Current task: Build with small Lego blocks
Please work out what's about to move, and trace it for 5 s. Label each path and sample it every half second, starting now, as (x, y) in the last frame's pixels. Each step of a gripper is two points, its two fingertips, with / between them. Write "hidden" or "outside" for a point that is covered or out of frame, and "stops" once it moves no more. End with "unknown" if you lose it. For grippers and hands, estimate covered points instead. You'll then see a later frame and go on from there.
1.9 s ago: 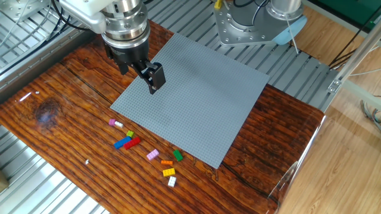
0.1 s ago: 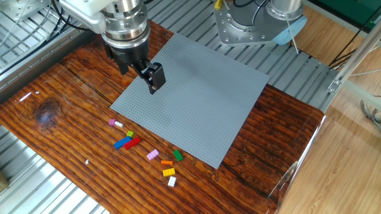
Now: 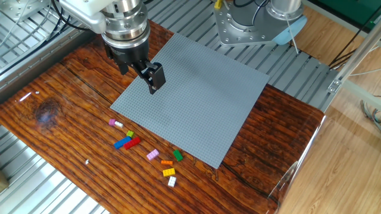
gripper: (154, 90)/(128, 73) (154, 90)/(128, 73) (154, 90)/(128, 73) (137, 89)/(136, 88) (137, 93)/(136, 93) (140, 105)/(139, 105) (145, 110)/(144, 110) (149, 111)/(149, 111) (151, 105)/(150, 105) (143, 104)/(143, 104) (149, 100)/(149, 100)

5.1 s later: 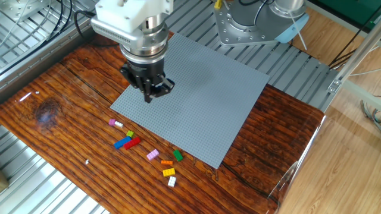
gripper: (152, 100)/(151, 99) (157, 104)/(154, 103) (152, 142)/(149, 142) (163, 156)/(159, 155) (175, 150)/(161, 150) (182, 163)/(170, 164) (176, 165)/(166, 164) (183, 158)/(169, 159) (182, 157)/(169, 158) (184, 152)/(171, 154) (186, 152)/(172, 155)

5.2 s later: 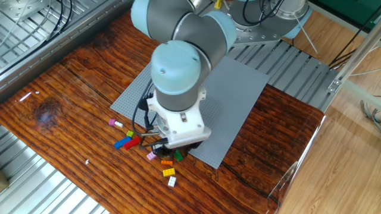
dark green Lego brick: (178, 155) (178, 155) (178, 155) (178, 155) (178, 155) (179, 155) (179, 155) (179, 154) (180, 153) (177, 148) (169, 142)
gripper: (187, 153)/(174, 157) (186, 154)/(174, 158) (184, 153)/(172, 156) (185, 153)/(173, 157) (187, 153)/(175, 158) (188, 154)/(176, 158) (187, 154)/(176, 158) (184, 155)/(178, 157) (183, 154)/(182, 154) (180, 149)/(179, 150) (172, 142)/(172, 142)

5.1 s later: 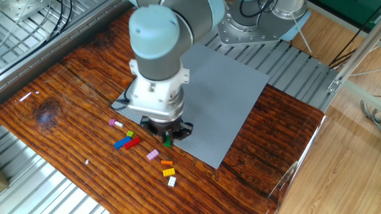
dark green Lego brick: (167, 141) (164, 140) (165, 133) (166, 127) (166, 124) (165, 127) (165, 130) (166, 128) stops
gripper: (171, 142)/(170, 142) (167, 141)/(167, 141) (167, 138)/(166, 138) (171, 127)/(171, 127) (166, 126)/(165, 126) (167, 130)/(166, 130) (166, 131)/(166, 131) (168, 130)/(167, 129) stops

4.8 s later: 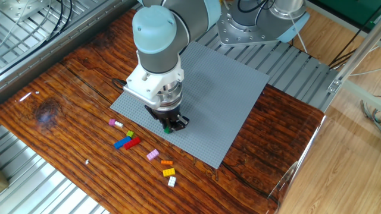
gripper: (170, 130)/(170, 129) (170, 129)/(169, 129) (169, 130)/(169, 130) (170, 130)/(169, 129) (170, 130)/(170, 129) (170, 129)/(170, 129) (171, 129)/(170, 128) (174, 128)/(168, 125) (183, 127)/(168, 119) (177, 122)/(176, 122) (173, 130)/(173, 130)

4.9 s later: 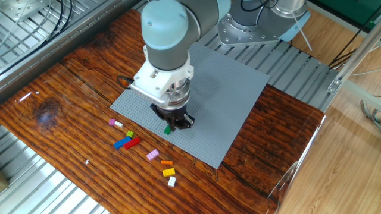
gripper: (175, 128)/(175, 128) (172, 130)/(171, 130) (170, 130)/(169, 130) (169, 130)/(168, 130) (169, 131)/(169, 130) (170, 128)/(170, 127) (173, 126)/(173, 126) (174, 133)/(174, 133) (165, 148)/(165, 147) (167, 146)/(166, 146) (163, 146)/(161, 145)

